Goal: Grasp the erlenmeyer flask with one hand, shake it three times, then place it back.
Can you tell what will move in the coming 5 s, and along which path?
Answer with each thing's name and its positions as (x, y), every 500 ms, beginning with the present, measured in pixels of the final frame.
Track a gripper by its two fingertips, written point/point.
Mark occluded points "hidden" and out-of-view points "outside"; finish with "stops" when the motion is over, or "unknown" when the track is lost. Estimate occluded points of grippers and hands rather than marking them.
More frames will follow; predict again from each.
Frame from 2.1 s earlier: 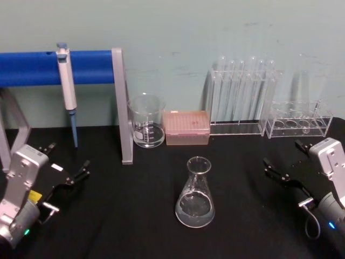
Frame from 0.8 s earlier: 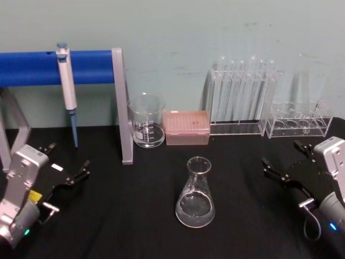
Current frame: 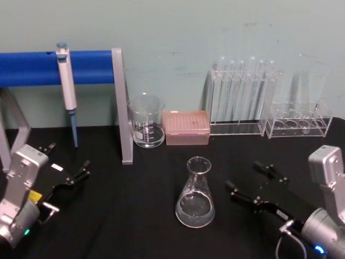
glass erlenmeyer flask: (196, 195) (196, 195) (196, 195) (196, 195) (196, 195) (196, 195) (196, 195) (196, 195) (200, 181) (205, 168) (208, 163)
robot's right gripper: (228, 184)/(255, 165) (206, 196)/(230, 173) (190, 187)/(215, 164) (183, 184)/(208, 162) (179, 181)/(204, 159) (179, 181)/(203, 159) (182, 178)/(199, 162) (185, 175)/(196, 165) (189, 158)/(201, 148) (195, 145)/(207, 135) (198, 138)/(211, 129)

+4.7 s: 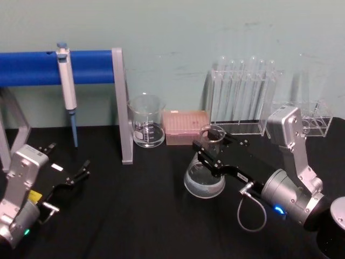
glass erlenmeyer flask: (207, 165) (209, 162) (210, 160) (207, 162) (191, 169) (175, 178) (171, 180) (191, 169) (214, 158) (229, 154) (241, 151)
robot's right gripper: (196, 142)/(209, 133) (198, 138)/(211, 128) (200, 138)/(213, 128) (197, 139)/(210, 130) (181, 146)/(193, 136) (162, 156)/(174, 144) (157, 159)/(168, 147) (178, 147)/(190, 137) (204, 135)/(217, 126) (222, 129)/(236, 121) (232, 128)/(246, 120)

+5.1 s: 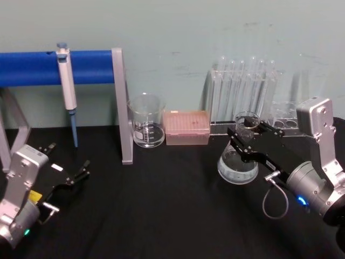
glass erlenmeyer flask: (241, 151) (226, 152) (196, 159) (177, 171) (167, 176) (175, 169) (201, 158) (225, 151) (233, 150) (221, 152) (201, 157)
robot's right gripper: (232, 128)/(246, 120) (217, 129)/(230, 121) (185, 137)/(198, 127) (163, 150)/(175, 139) (151, 157)/(162, 144) (159, 149)/(171, 138) (188, 135)/(201, 126) (216, 127)/(230, 119) (226, 127)/(240, 119) (213, 128)/(227, 120) (186, 134)/(199, 125)

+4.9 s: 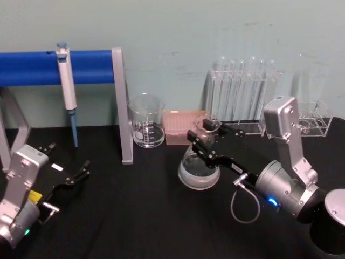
glass erlenmeyer flask: (202, 155) (197, 164) (192, 172) (189, 180) (190, 185) (190, 189) (191, 192) stops
robot's right gripper: (191, 132)/(204, 123) (179, 143)/(192, 133) (179, 151)/(191, 141) (178, 158)/(190, 148) (178, 164)/(190, 154) (178, 167)/(189, 158) (179, 171)/(190, 161) (180, 172)/(191, 162) (177, 173)/(193, 160) (173, 178)/(198, 157) (181, 180)/(206, 159)

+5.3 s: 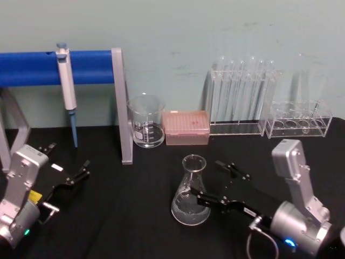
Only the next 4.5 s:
robot's right gripper: (193, 186)/(217, 164) (216, 172)/(244, 154) (229, 163)/(259, 150) stops

